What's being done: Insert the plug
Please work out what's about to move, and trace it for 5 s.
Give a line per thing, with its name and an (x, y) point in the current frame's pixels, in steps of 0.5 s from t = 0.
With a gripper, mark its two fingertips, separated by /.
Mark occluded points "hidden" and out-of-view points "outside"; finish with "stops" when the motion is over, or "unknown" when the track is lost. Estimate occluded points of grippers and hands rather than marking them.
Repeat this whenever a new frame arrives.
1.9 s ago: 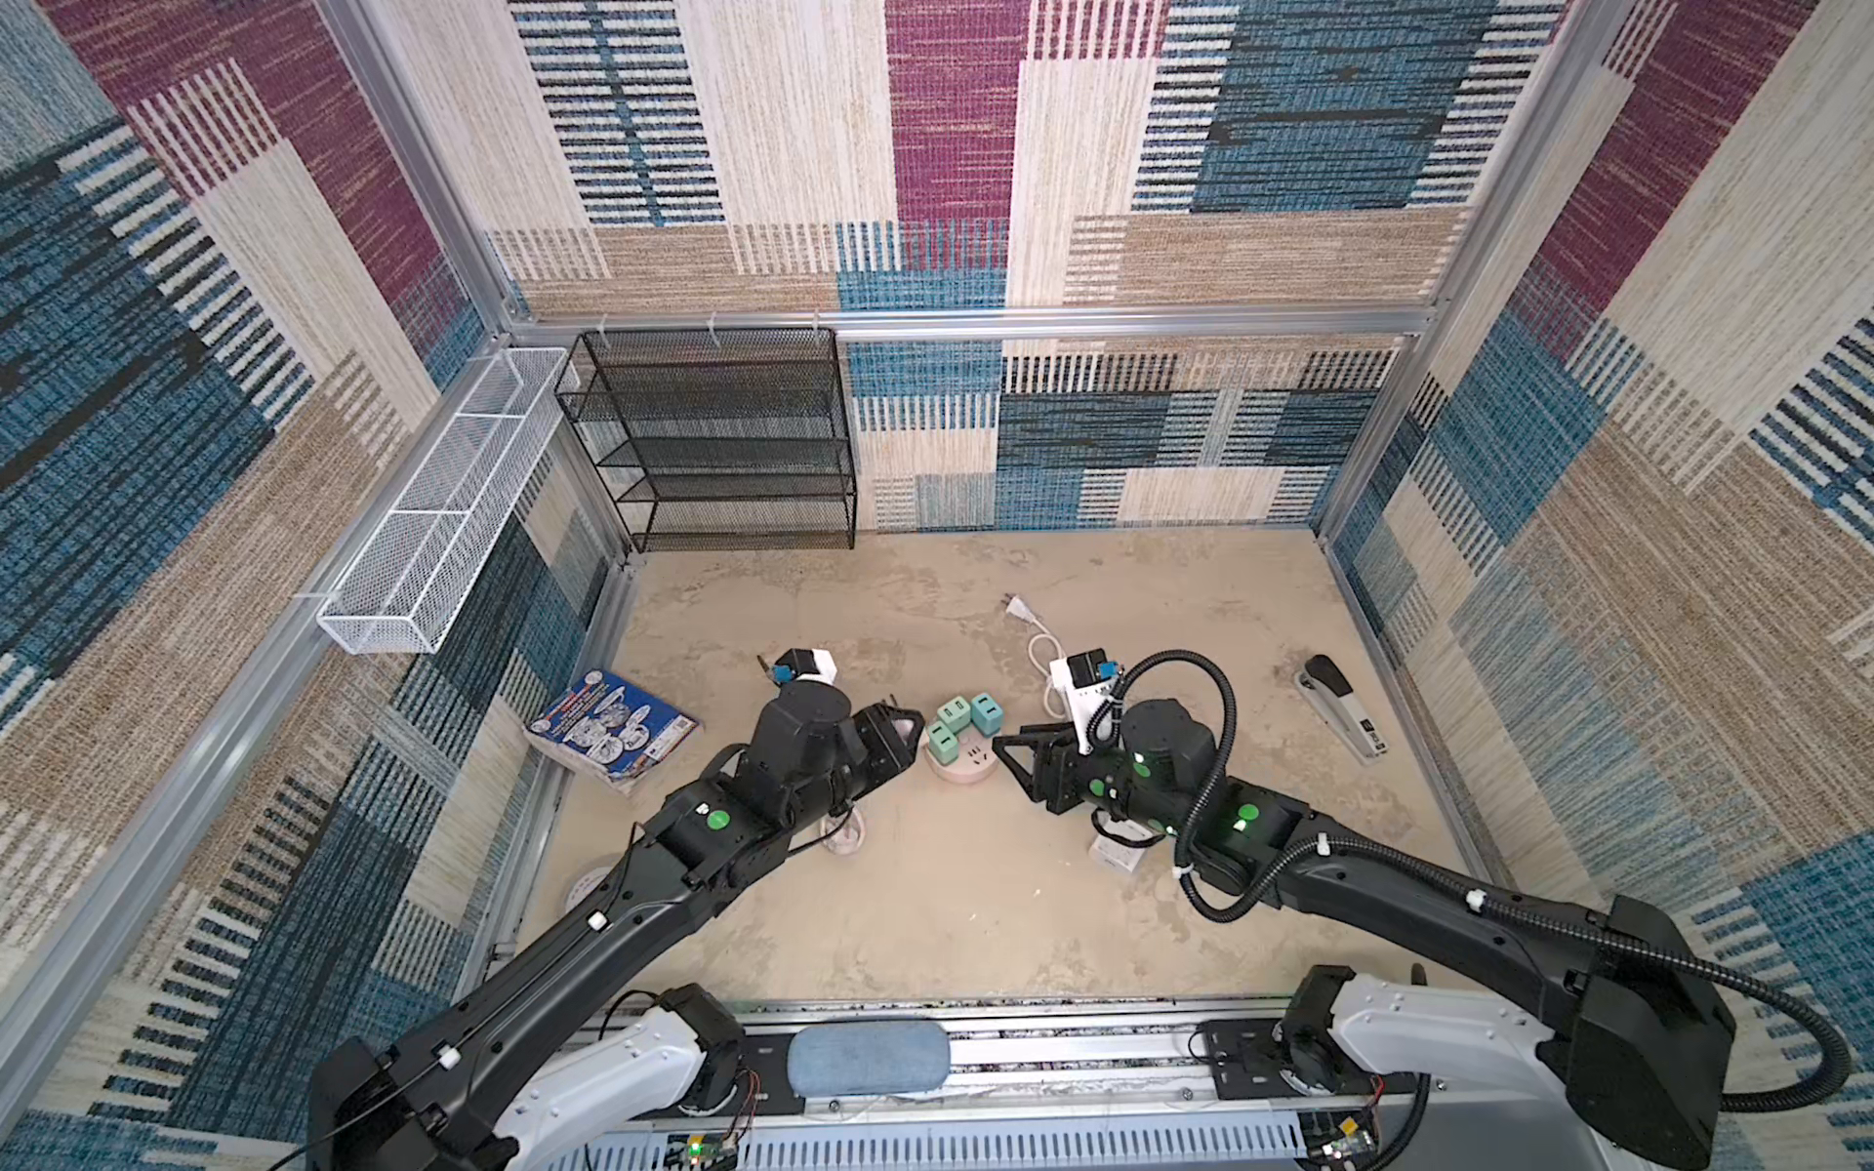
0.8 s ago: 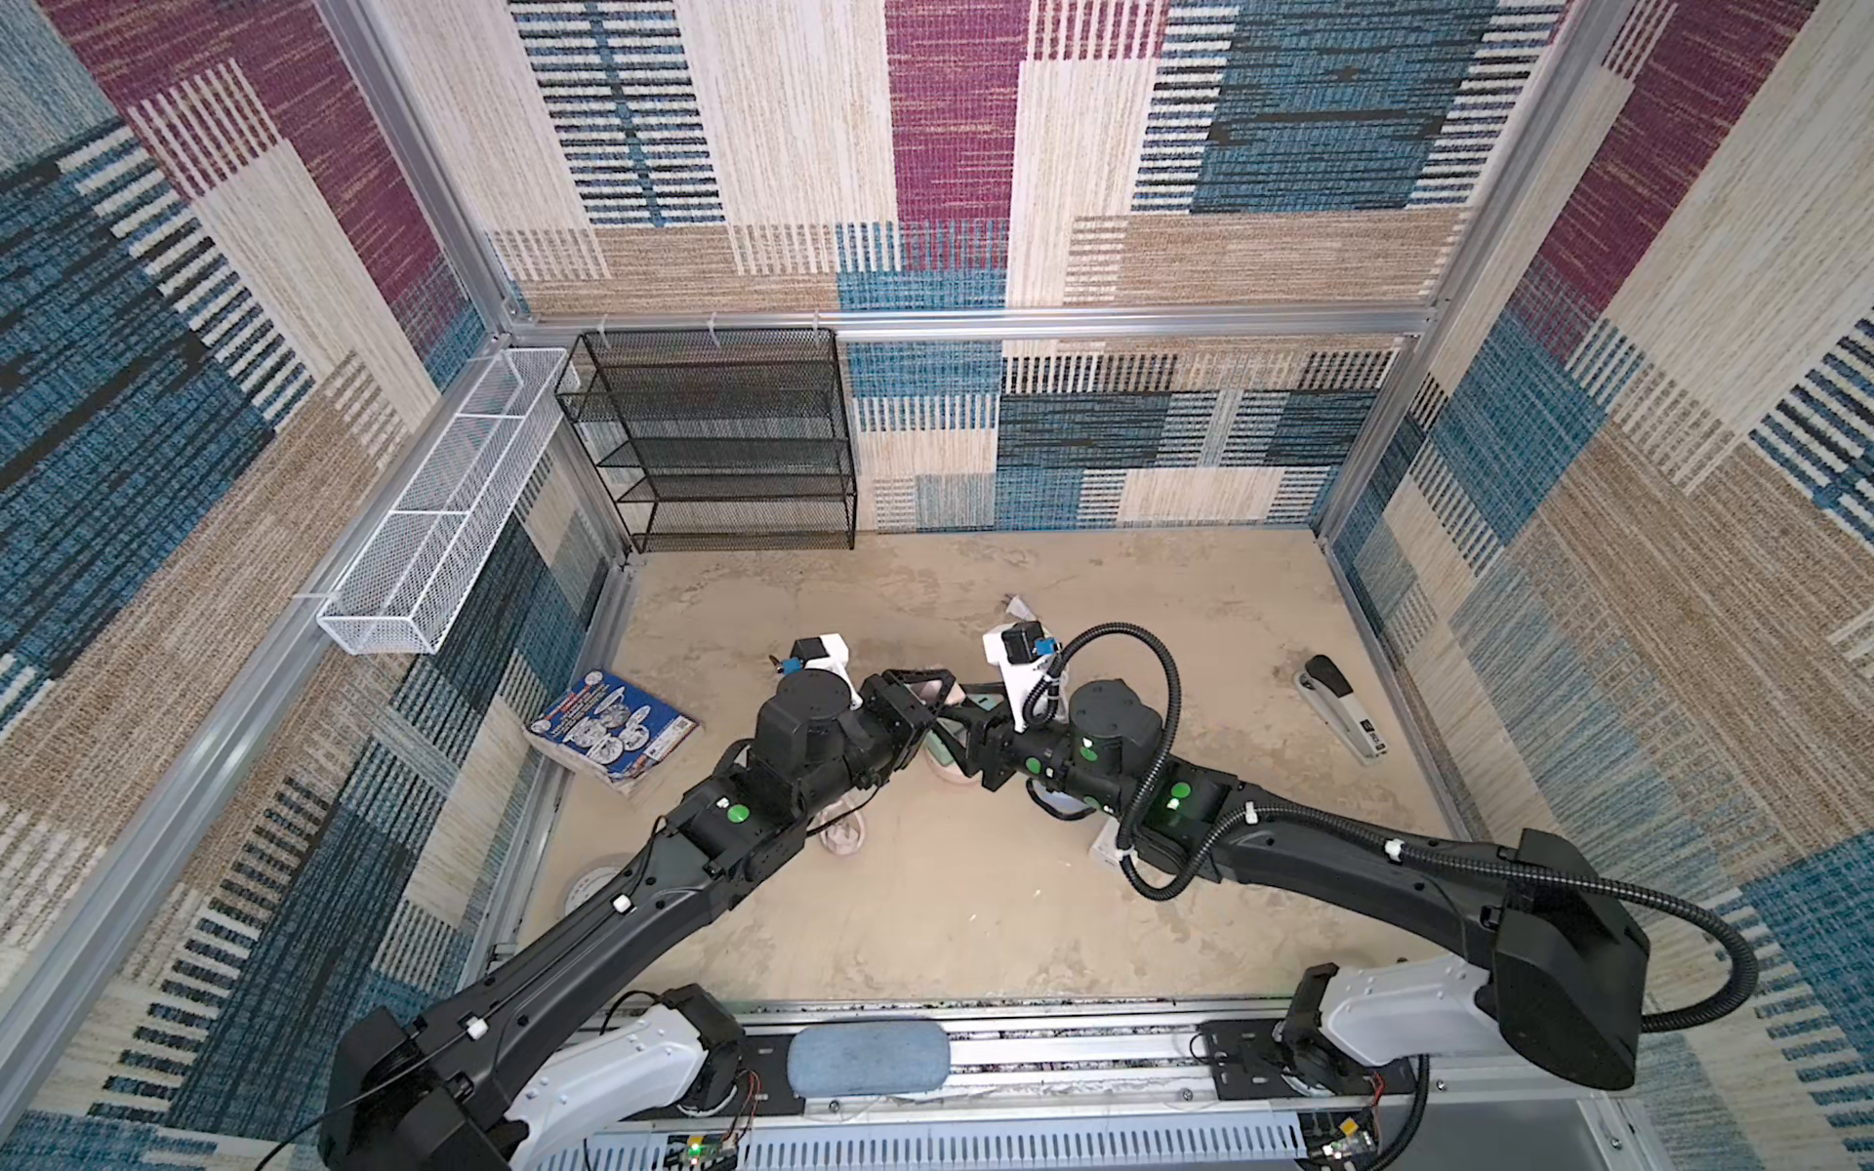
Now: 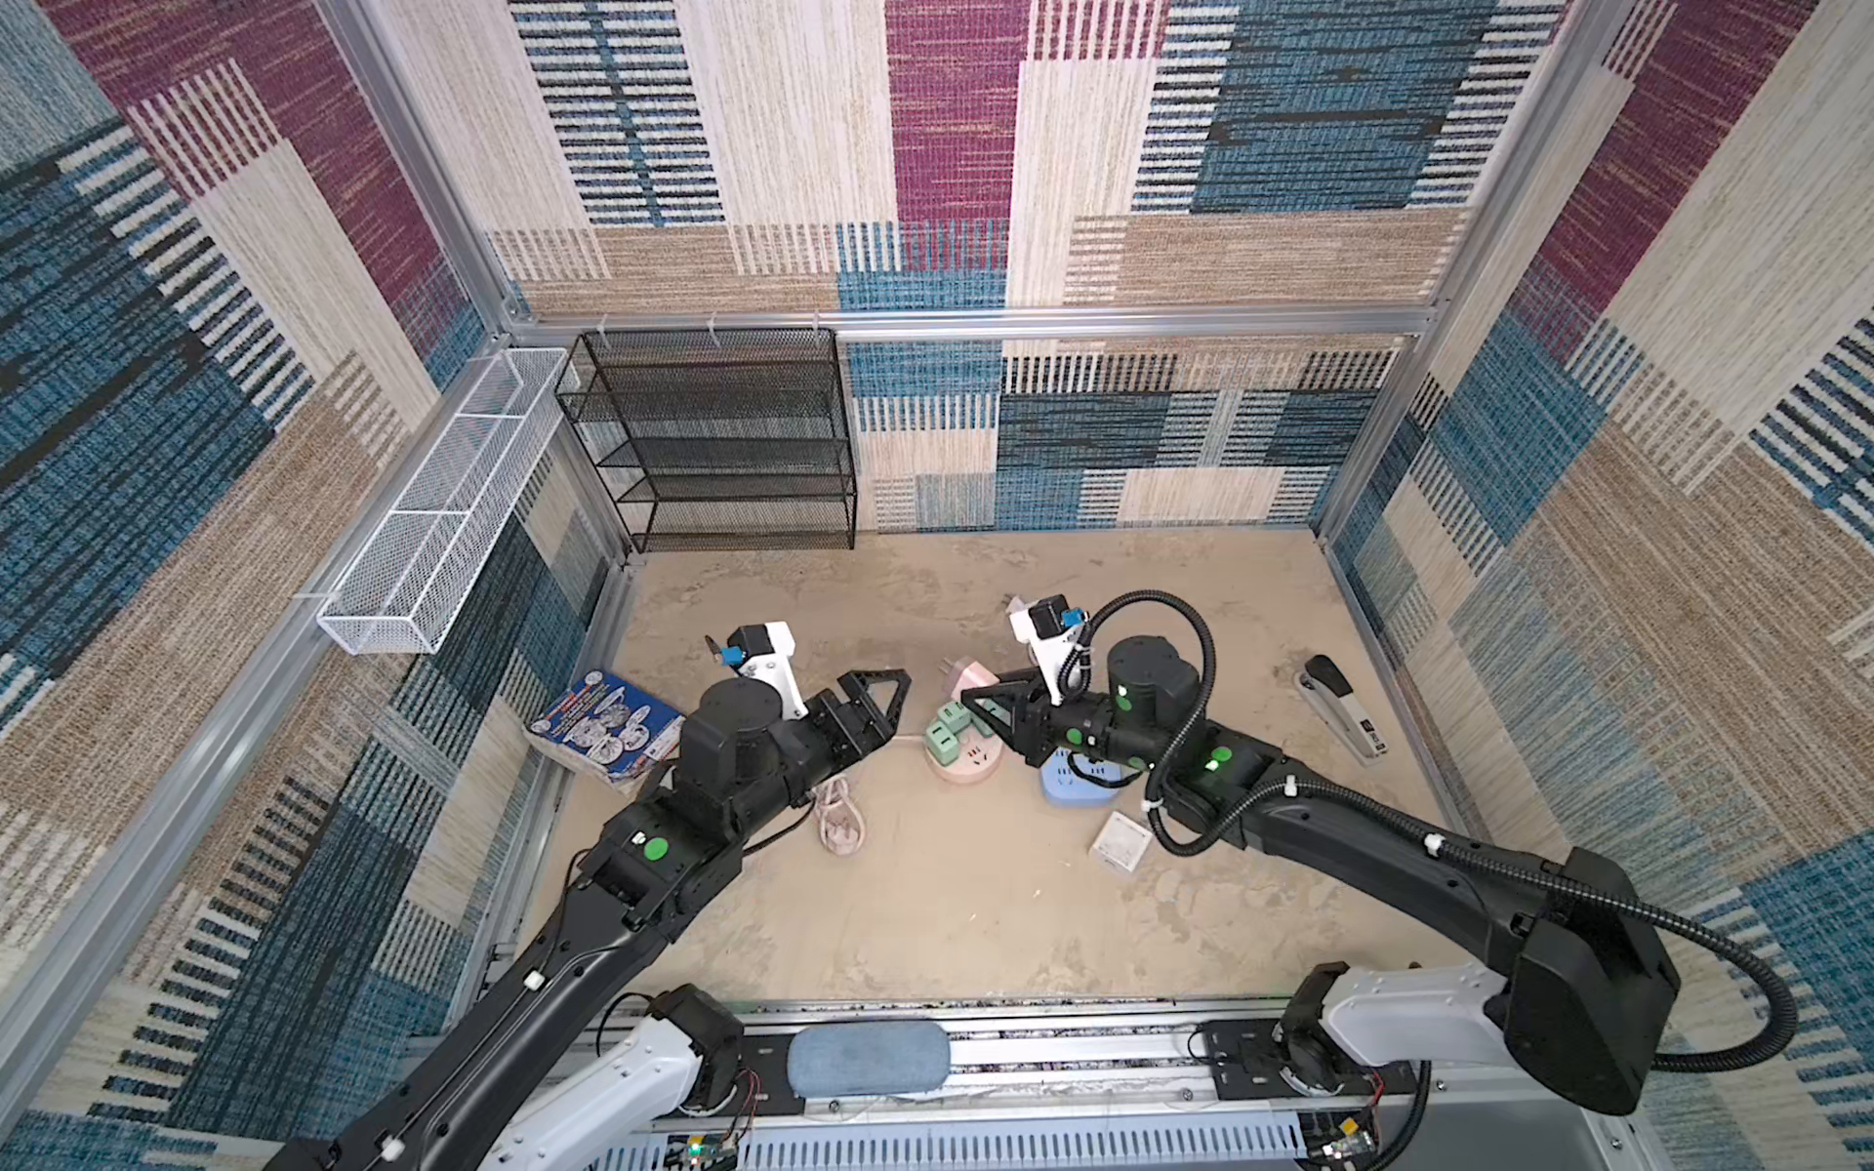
pink plug adapter: (975, 682) (980, 742) (976, 745) (972, 747) (938, 756) (935, 746) (934, 750) (934, 757) (928, 753) (909, 725) (931, 710)
robot's left gripper: (861, 706)/(906, 676) (904, 740)/(943, 721) (920, 770)/(940, 735) (920, 765)/(930, 727) (923, 767)/(931, 732) (923, 766)/(930, 736) (926, 768)/(931, 741) (925, 766)/(930, 742) (915, 775)/(923, 751) (894, 738)/(901, 719) (918, 719)/(924, 700)
robot's right gripper: (961, 698)/(973, 688) (981, 759)/(987, 741) (969, 764)/(975, 747) (968, 764)/(975, 747) (929, 782)/(935, 763) (931, 761)/(940, 742) (928, 769)/(936, 748) (929, 765)/(938, 745) (930, 761)/(976, 695) (994, 675)/(1030, 669) (976, 694)/(991, 712)

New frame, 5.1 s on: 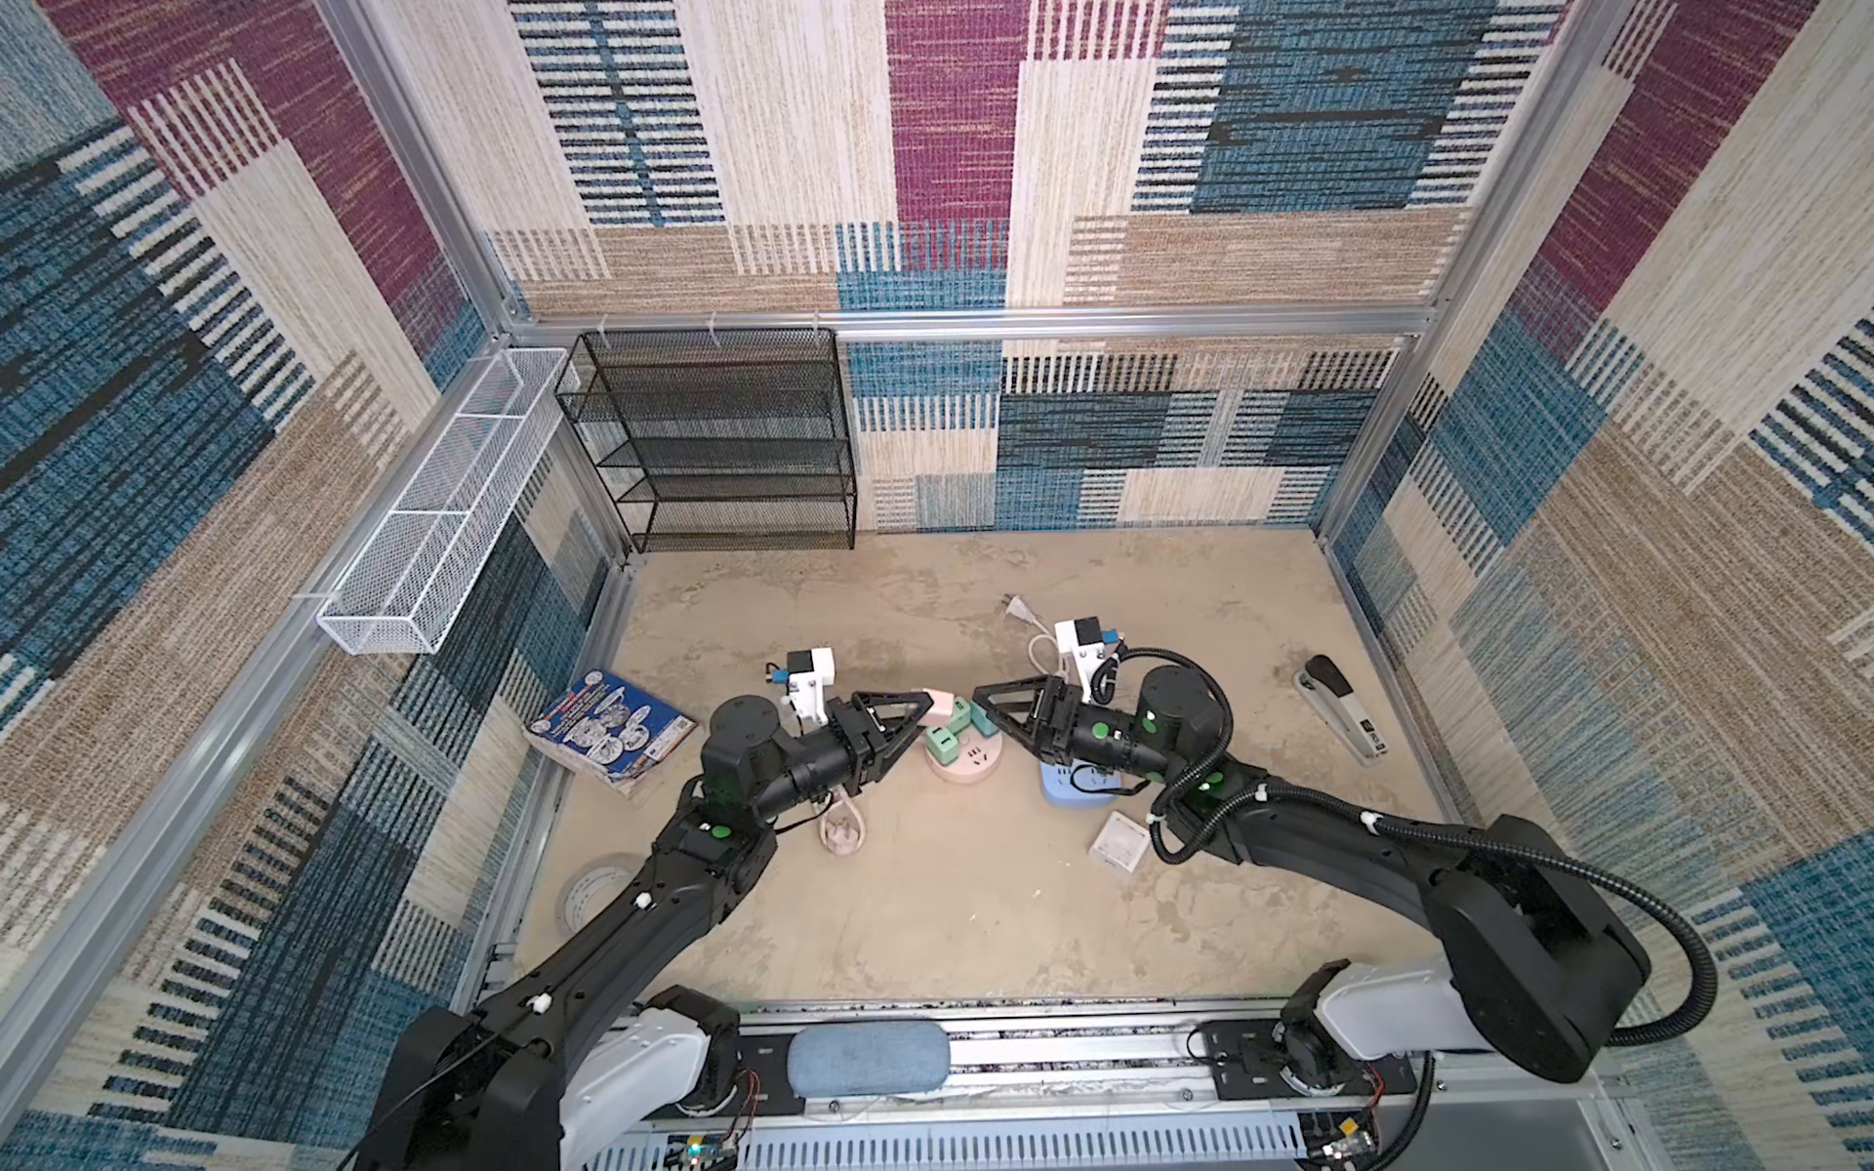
pink plug adapter: (934, 708) (956, 699) (964, 693) (968, 685) (977, 668) (995, 641) (1060, 682) (1075, 732) stops
robot's left gripper: (923, 720)/(928, 700) (950, 711)/(954, 692) (957, 708)/(960, 689) (965, 700)/(966, 681) (956, 707)/(963, 672) (848, 727)/(902, 695) (837, 751)/(896, 727) stops
robot's right gripper: (976, 694)/(988, 711) (974, 689)/(975, 704) (971, 691)/(972, 706) (970, 685)/(969, 696) (965, 677)/(968, 687) (989, 645)/(1011, 651) (1049, 671)/(1080, 672) (1062, 725)/(1093, 724) (1054, 733)/(1084, 731) stops

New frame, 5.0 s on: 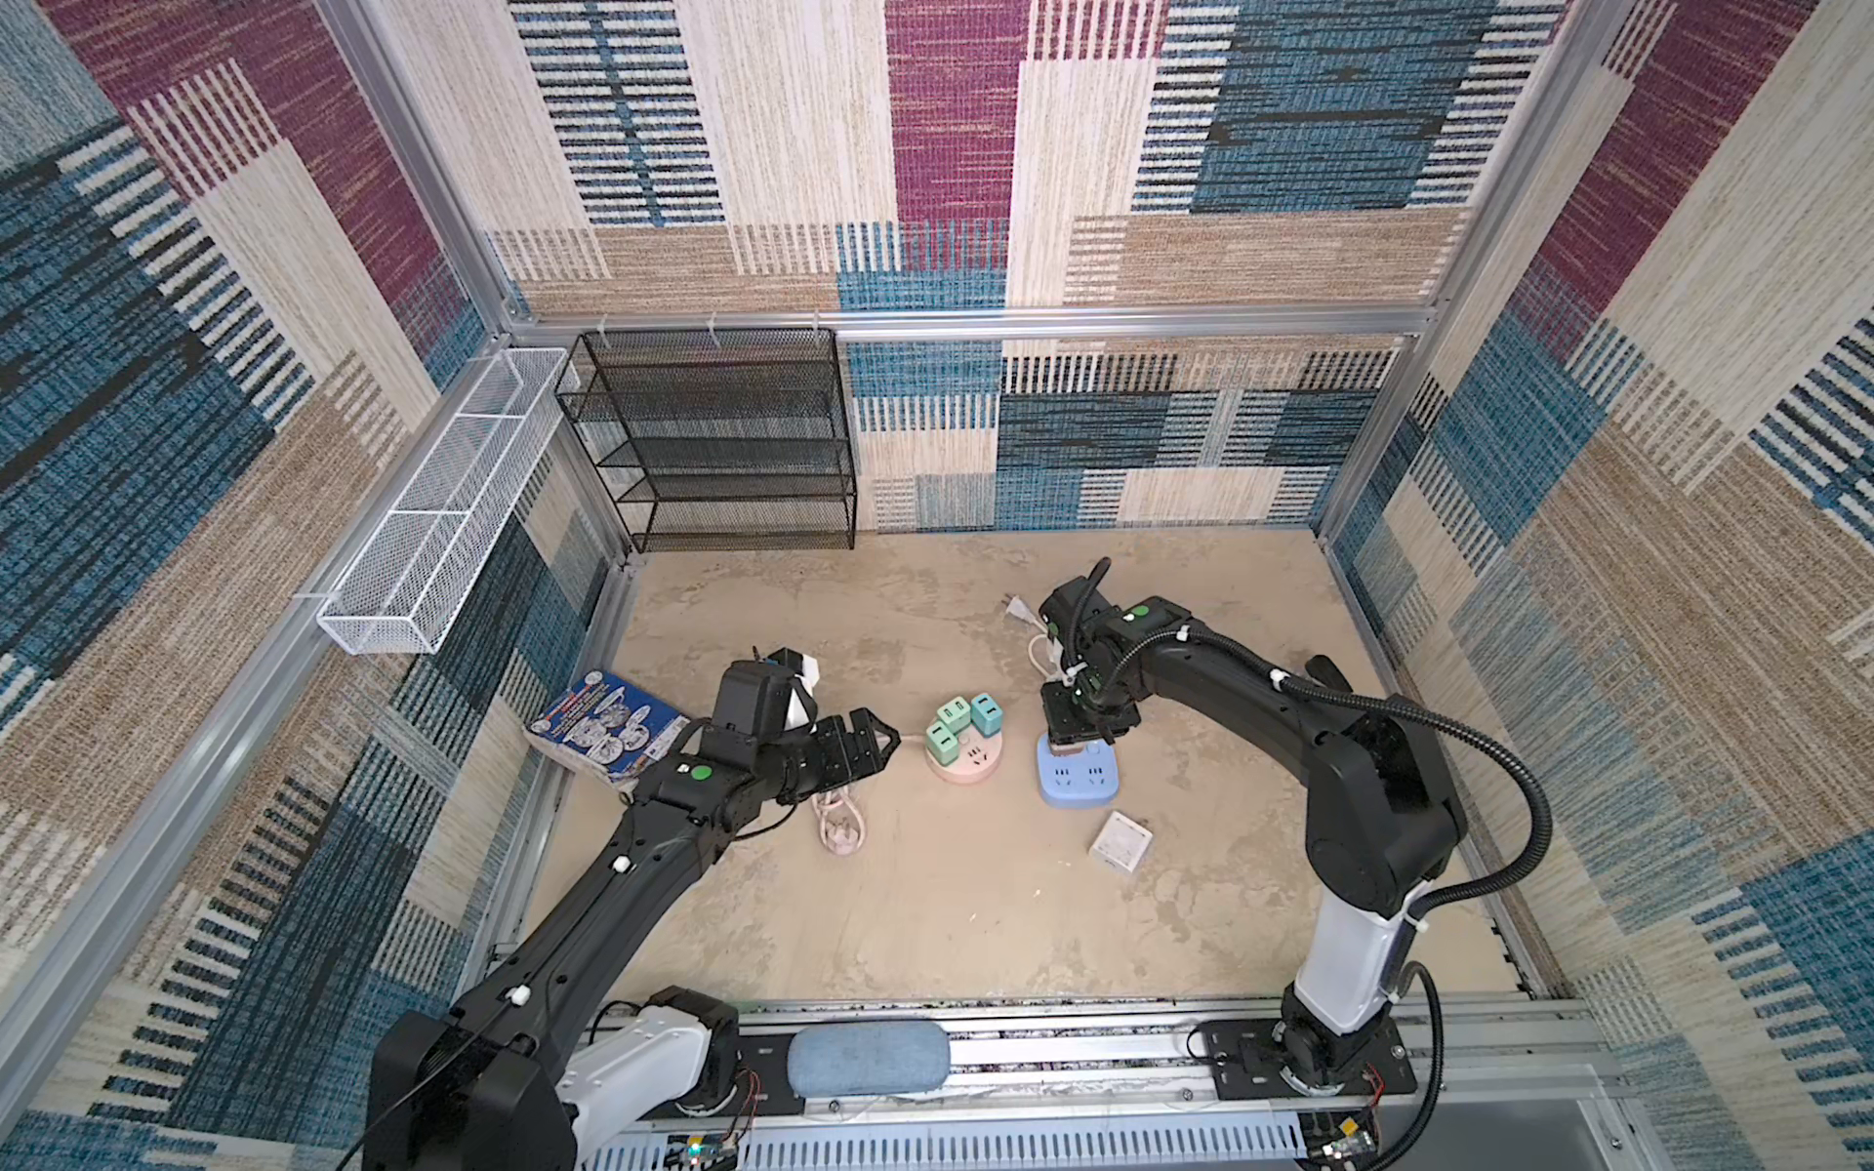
robot's right gripper: (1052, 740)/(1081, 735) (1041, 739)/(1070, 735) (1037, 738)/(1066, 734) (1038, 738)/(1068, 733) (1034, 742)/(1064, 737) (1030, 756)/(1060, 751) (1032, 755)/(1062, 749) (1033, 757)/(1081, 750) (1052, 764)/(1129, 759) (1107, 786)/(1184, 807) (1103, 817)/(1163, 836)

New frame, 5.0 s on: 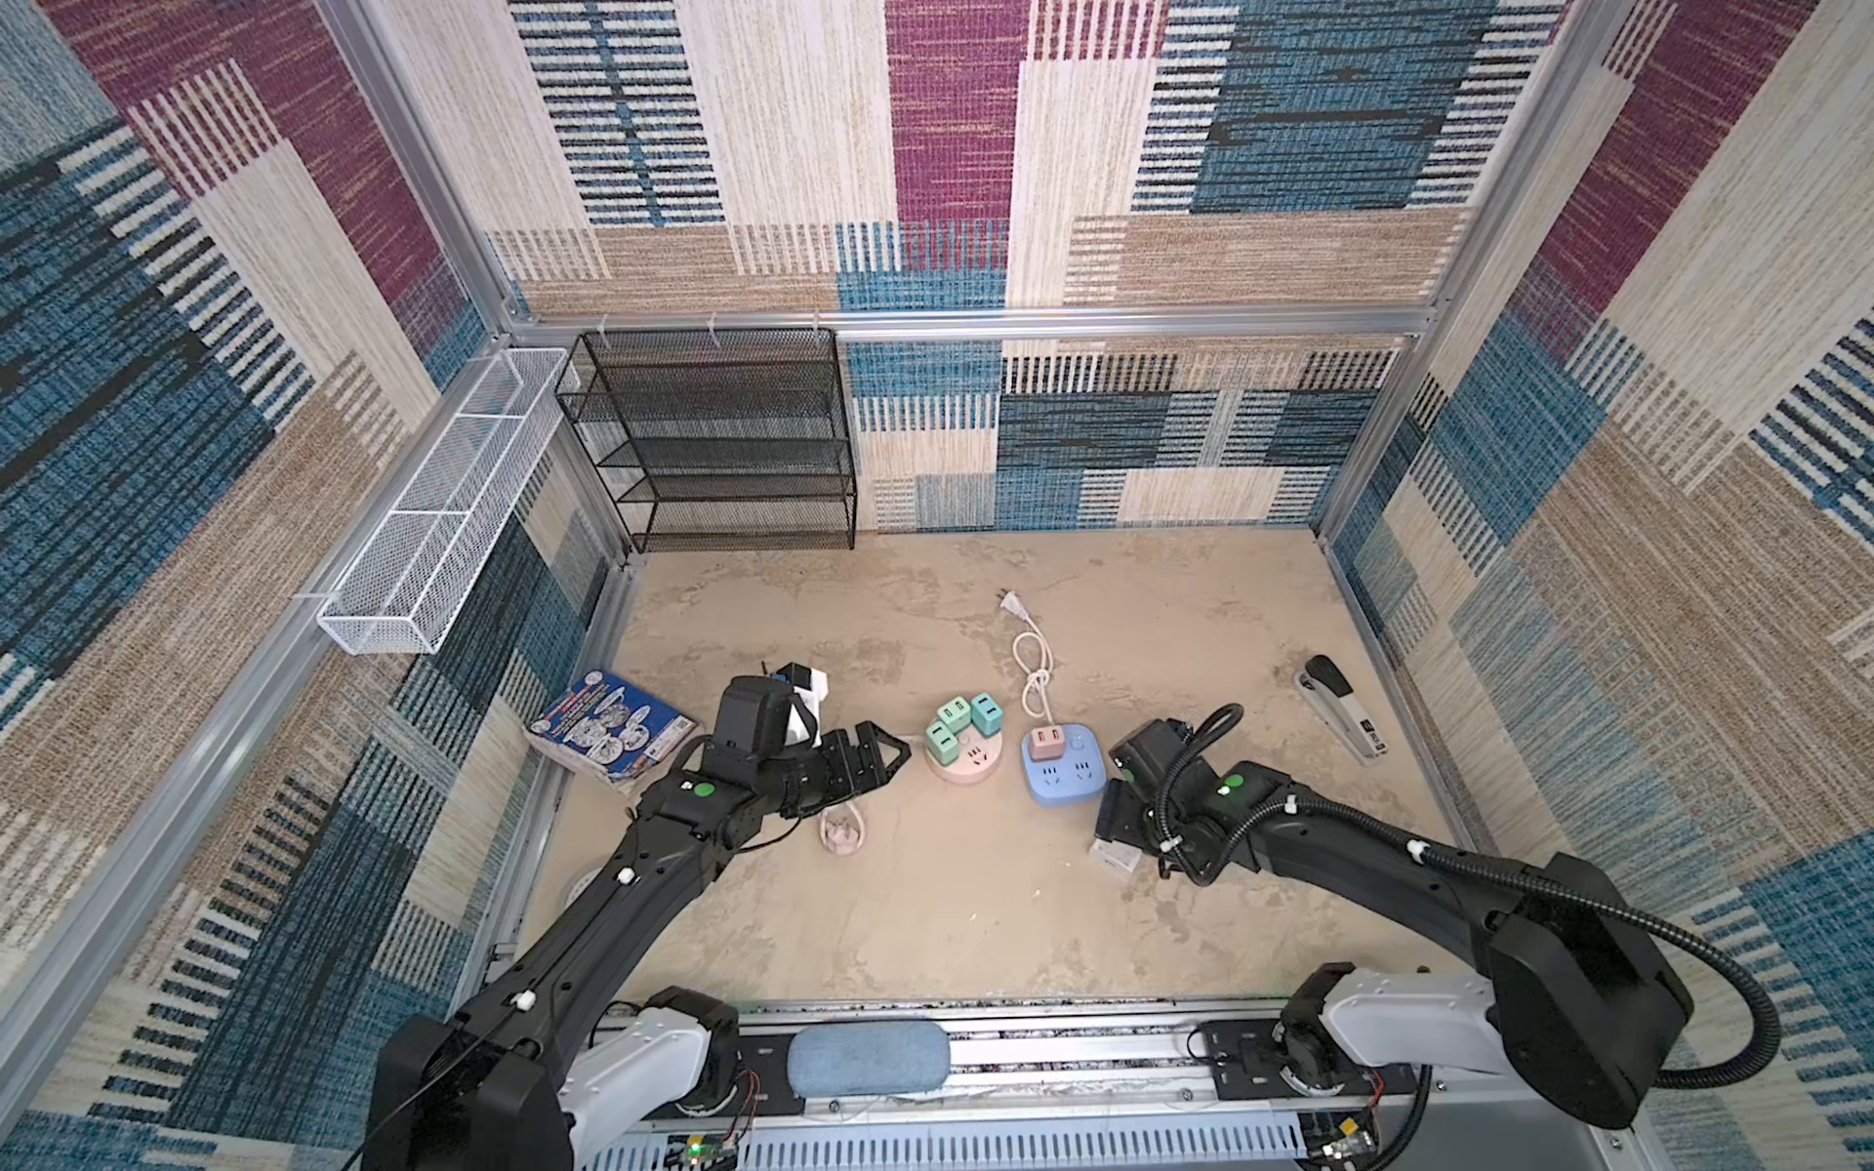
white square charger: (1121, 846) (1123, 849) (1120, 851) (1090, 844) (1030, 822) (998, 809) (982, 812) (978, 814) (981, 806) (1002, 777) (1036, 734)
robot's left gripper: (855, 775)/(908, 751) (859, 775)/(910, 752) (860, 778)/(911, 754) (861, 775)/(910, 754) (874, 784)/(919, 769) (918, 809)/(961, 807) (951, 810)/(988, 810) (974, 815)/(991, 814) (971, 813)/(988, 811) (980, 743)/(987, 733) (1030, 731)/(1030, 719)
robot's right gripper: (1103, 817)/(1163, 836) (1095, 836)/(1152, 853) (1096, 845)/(1140, 854) (1081, 834)/(1123, 834) (1011, 842)/(1044, 814) (979, 828)/(1008, 794) (964, 837)/(992, 801) (964, 840)/(992, 804) (956, 839)/(1006, 782) (1019, 723)/(1047, 724) (1059, 704)/(1083, 713)

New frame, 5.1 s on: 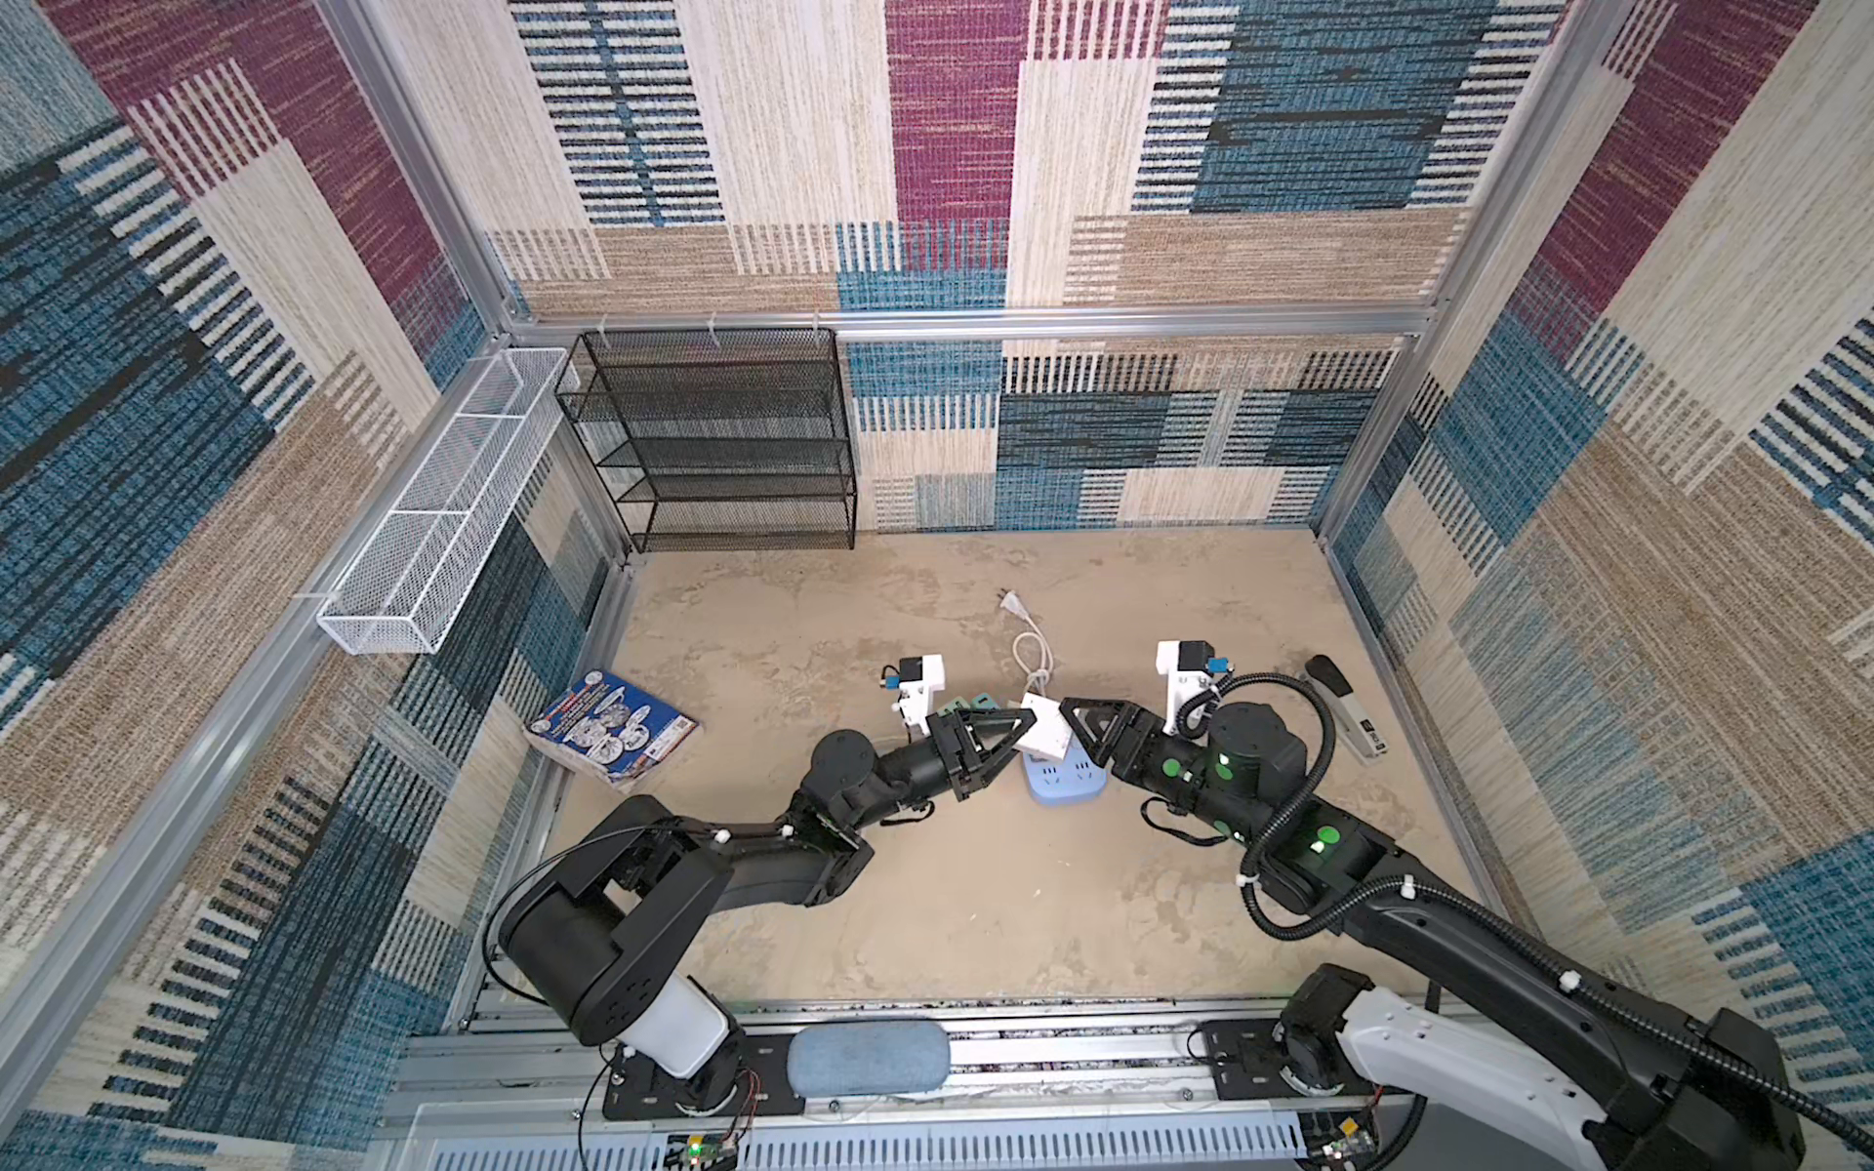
white square charger: (1043, 726) (1043, 720) (1055, 704) (1073, 696) (1092, 717) (1108, 750) (1109, 758) (1105, 761) (1100, 764) (1092, 765) (1082, 768)
robot's left gripper: (1033, 728)/(1033, 717) (1037, 722)/(1036, 712) (1022, 733)/(1020, 697) (963, 727)/(969, 690) (877, 731)/(930, 715) (856, 765)/(918, 749) (837, 777)/(906, 761) stops
robot's right gripper: (1062, 706)/(1085, 717) (1051, 707)/(1059, 713) (1056, 695)/(1069, 701) (1077, 678)/(1096, 681) (1093, 696)/(1115, 696) (1096, 730)/(1119, 729) (1095, 730)/(1118, 730) (1090, 737)/(1113, 736) (1084, 739)/(1107, 739) (1078, 746)/(1100, 744) (1066, 744)/(1089, 741)

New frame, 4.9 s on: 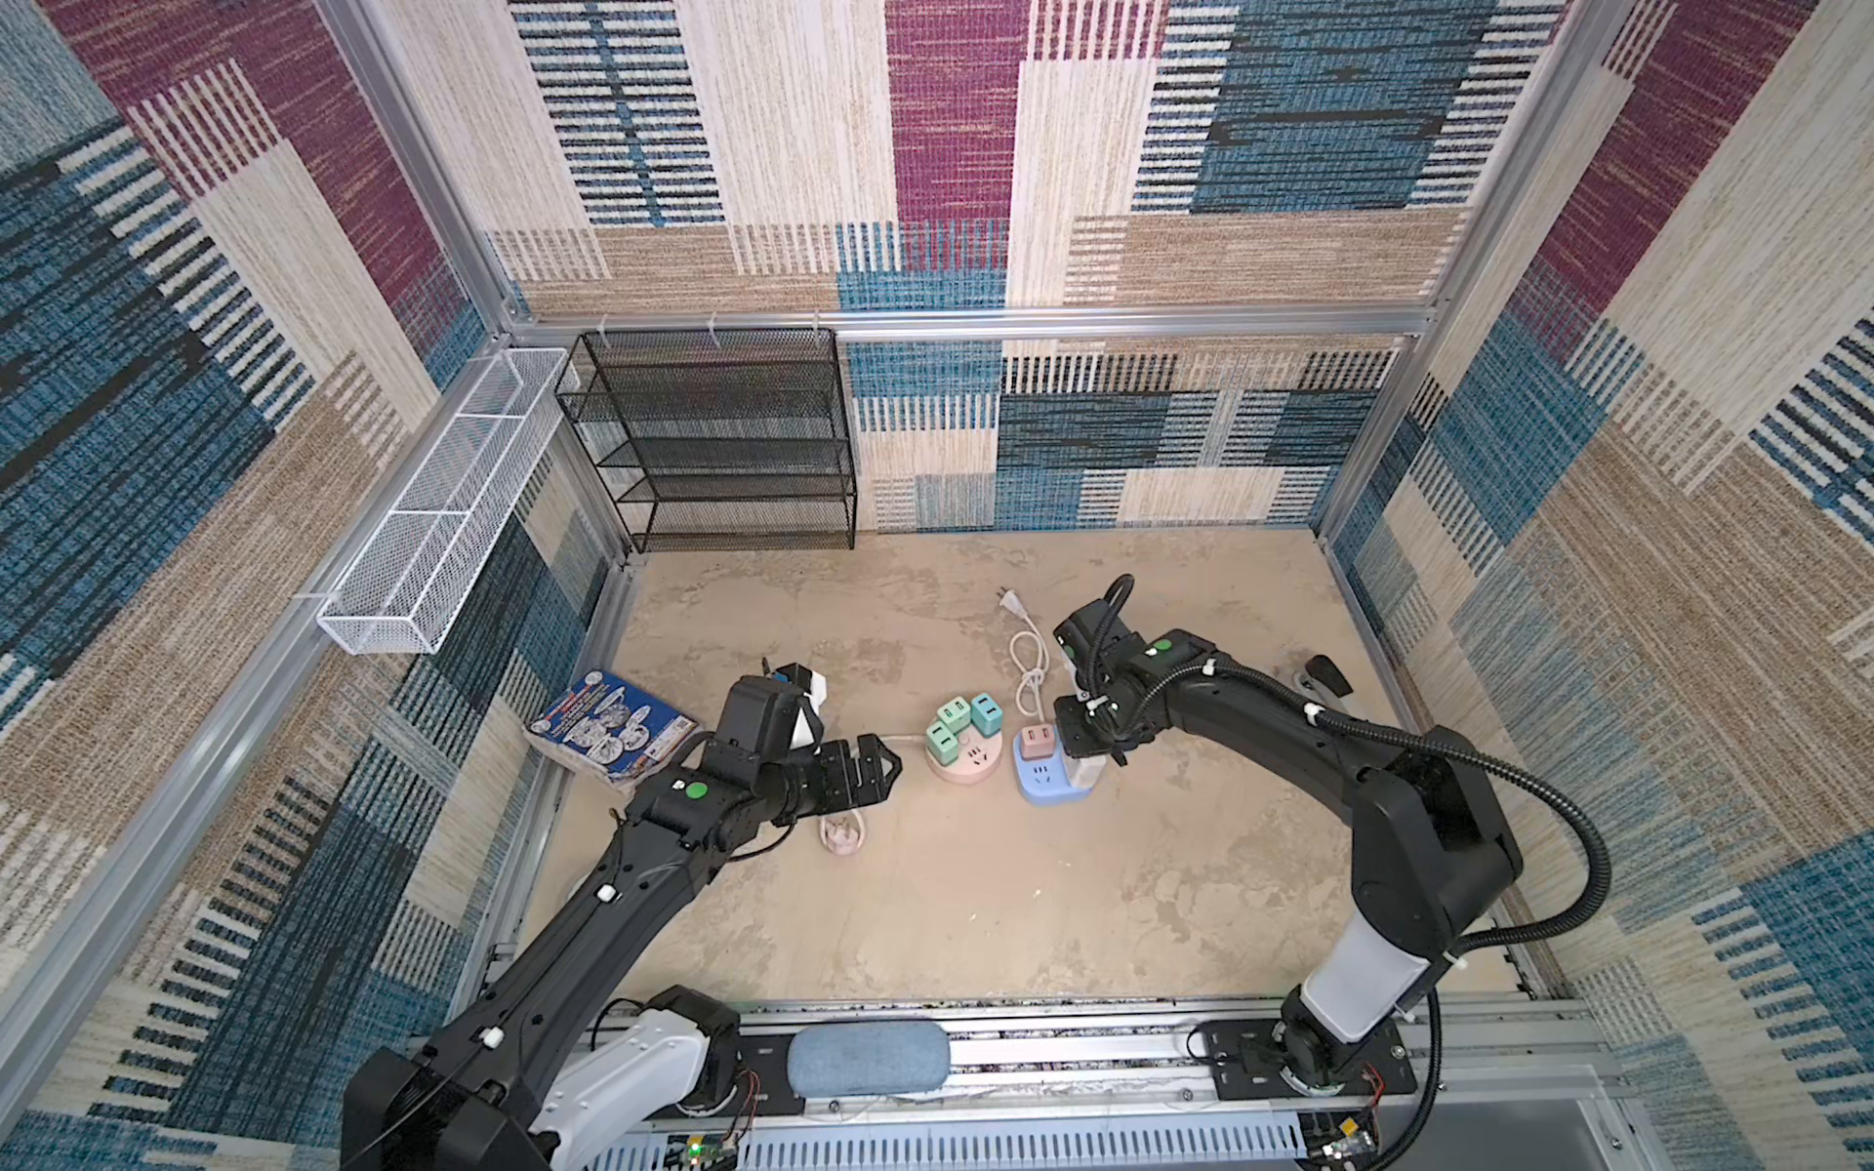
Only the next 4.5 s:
robot's left gripper: (831, 781)/(899, 765) (830, 779)/(898, 763) (833, 783)/(901, 766) (836, 766)/(903, 749) (804, 742)/(881, 731) (768, 683)/(850, 681) (641, 709)/(723, 686) (668, 722)/(744, 704) (690, 727)/(765, 716) (690, 709)/(764, 698)
robot's right gripper: (1067, 744)/(1090, 741) (1064, 753)/(1087, 748) (1064, 753)/(1087, 750) (1057, 732)/(1110, 730) (1082, 683)/(1159, 685) (1082, 682)/(1156, 679) (1077, 682)/(1149, 677) (1075, 658)/(1147, 653) (1097, 640)/(1175, 630) (1197, 674)/(1277, 680)

